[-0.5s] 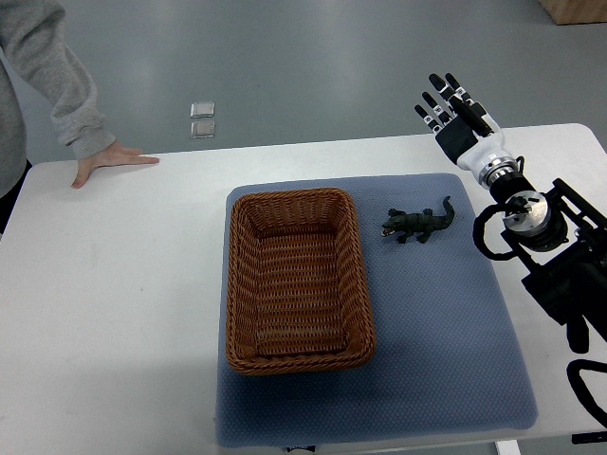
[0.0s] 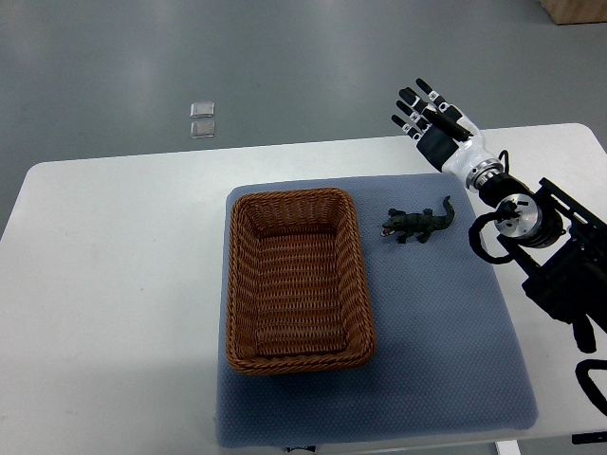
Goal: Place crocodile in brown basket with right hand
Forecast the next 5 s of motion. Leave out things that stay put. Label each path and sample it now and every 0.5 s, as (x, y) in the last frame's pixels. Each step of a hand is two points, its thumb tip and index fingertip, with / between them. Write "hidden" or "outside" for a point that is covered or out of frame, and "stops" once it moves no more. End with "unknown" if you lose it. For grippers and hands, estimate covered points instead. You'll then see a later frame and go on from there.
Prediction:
dark toy crocodile: (418, 223) (418, 223) (418, 223) (418, 223) (418, 223) (414, 223) (427, 196) (427, 143) (347, 148) (295, 207) (285, 253)
right robot hand: (427, 112)/(419, 82) (426, 158)/(404, 120) (426, 203)/(389, 158) (424, 237)/(388, 188) (423, 247)/(392, 209) (417, 239)/(394, 212) (430, 211)/(410, 189) (432, 157)/(410, 132) (356, 161)/(328, 135) (302, 221)/(276, 196) (294, 261)/(266, 237)

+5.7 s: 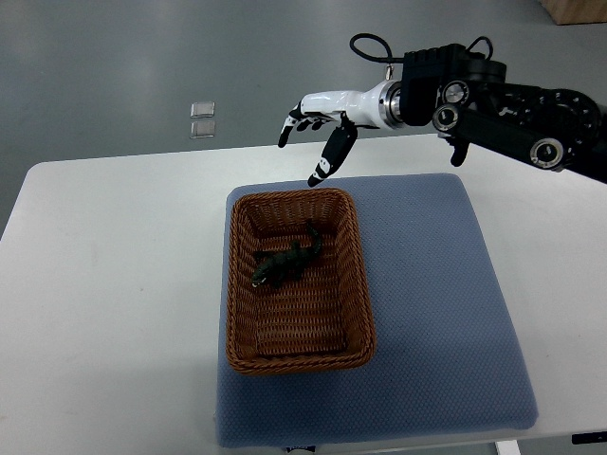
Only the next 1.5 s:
right robot hand: (312, 183)/(281, 145) (388, 131)/(364, 96) (463, 80)/(447, 46) (508, 49)/(497, 17)

